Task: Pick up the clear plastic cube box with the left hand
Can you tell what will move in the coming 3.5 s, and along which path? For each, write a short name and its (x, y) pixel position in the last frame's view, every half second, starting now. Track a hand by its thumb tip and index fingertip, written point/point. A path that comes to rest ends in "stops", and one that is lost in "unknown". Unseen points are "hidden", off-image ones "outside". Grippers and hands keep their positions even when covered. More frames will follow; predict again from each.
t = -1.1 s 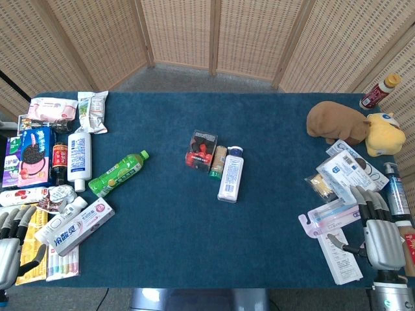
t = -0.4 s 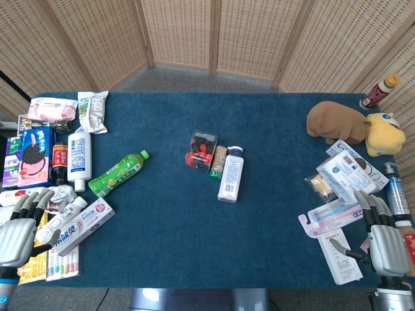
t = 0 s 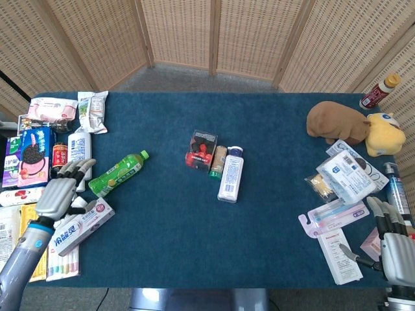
clear plastic cube box: (201, 150) (201, 150) (201, 150) (202, 149) (203, 146) (201, 144) (180, 139) (151, 138)
left robot hand: (95, 202)/(95, 161) (143, 178)/(140, 137) (176, 162)/(169, 125) (192, 161)/(188, 124) (199, 160)/(198, 123) (198, 158)/(199, 123) (178, 155)/(175, 115) (147, 159)/(140, 112)
right robot hand: (340, 245)/(368, 198) (355, 251)/(388, 205) (363, 253)/(401, 207) (375, 258)/(414, 212) (380, 262)/(414, 215) (381, 263)/(414, 217) (375, 262)/(411, 215) (359, 258)/(396, 212)

